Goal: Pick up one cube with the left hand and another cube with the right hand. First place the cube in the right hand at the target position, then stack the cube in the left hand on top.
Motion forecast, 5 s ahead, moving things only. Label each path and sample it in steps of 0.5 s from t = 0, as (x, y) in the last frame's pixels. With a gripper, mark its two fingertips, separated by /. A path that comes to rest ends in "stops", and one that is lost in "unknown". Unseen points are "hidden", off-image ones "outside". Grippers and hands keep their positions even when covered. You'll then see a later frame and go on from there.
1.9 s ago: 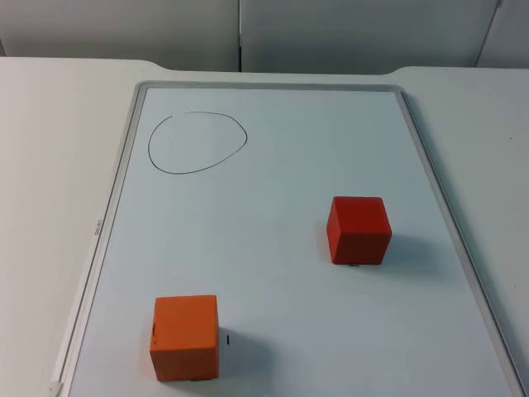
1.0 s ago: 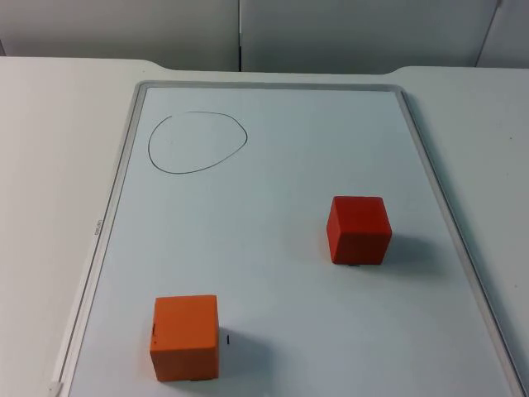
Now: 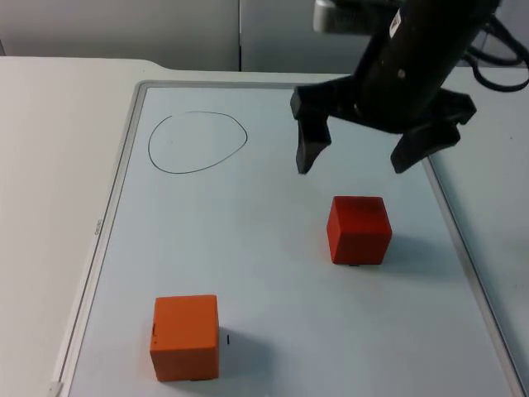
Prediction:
red cube: (359, 230) (359, 230) (358, 230) (359, 226) (384, 151) hidden hidden hidden hidden hidden hidden
right gripper: (303, 172)/(398, 171) (301, 203)/(398, 202) (309, 226)/(395, 223) (329, 232)/(391, 223) (355, 161)/(421, 145) outside outside outside outside outside outside

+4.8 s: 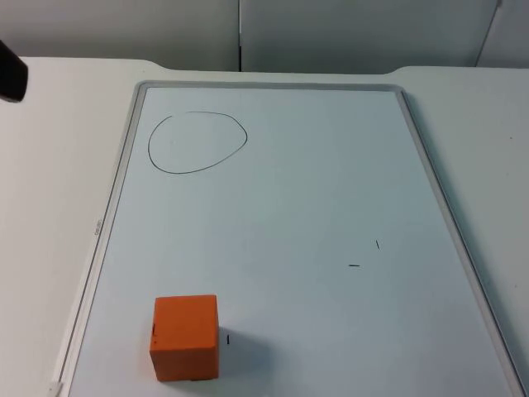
orange cube: (185, 338) (185, 338) (185, 338) (185, 338) (185, 338) (185, 338) (179, 337) (155, 306) (102, 157) hidden hidden
left gripper: (0, 103)/(20, 98) (45, 203)/(166, 201) (141, 297)/(262, 304) (107, 309)/(229, 318) (108, 327)/(227, 336) (113, 330)/(228, 340) (123, 330)/(219, 337) (118, 294)/(195, 304) (49, 135)/(154, 151) outside outside

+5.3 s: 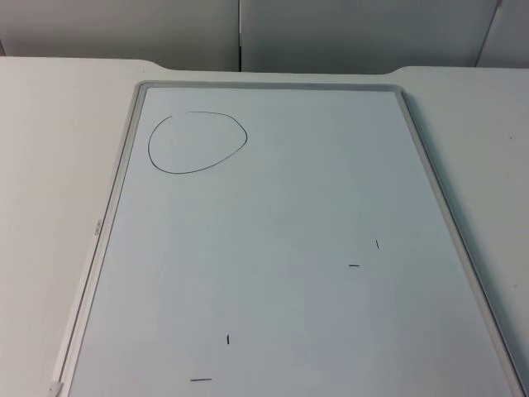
red cube: hidden (501, 10) (383, 5) (255, 37) (206, 91) (193, 117) (203, 117) (211, 123) (201, 127) (194, 126) (194, 126)
orange cube: hidden (2, 45) (3, 47) (4, 50) (5, 53) (6, 55) (6, 55) (7, 54) (7, 53) (7, 53) (7, 36)
right gripper: outside (498, 5)/(527, 0) outside (201, 72)/(250, 45) (187, 102)/(233, 76) (175, 128)/(219, 104) (184, 129)/(227, 105) (193, 134)/(236, 111) (182, 139)/(232, 119) (174, 140)/(229, 120) outside

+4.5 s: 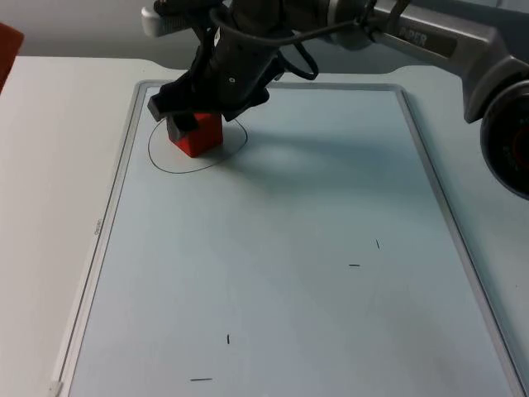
orange cube: (7, 53) (7, 36) (11, 47) (52, 42) (93, 36) (132, 26) (164, 1) (211, 7) (209, 58) (202, 89) (190, 89)
left gripper: outside outside outside outside outside (76, 33)/(155, 25) outside outside outside (176, 74)/(230, 91) (165, 75)/(217, 93)

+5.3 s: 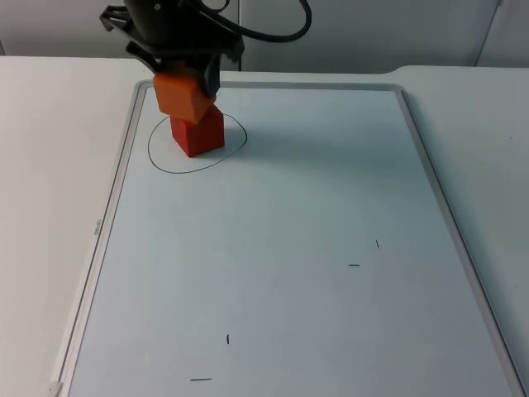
orange cube: (184, 91) (186, 91) (190, 92) (193, 93) stops
left gripper: (160, 75)/(212, 95) (158, 77)/(222, 100) (160, 81)/(233, 105) outside outside outside outside outside outside outside outside

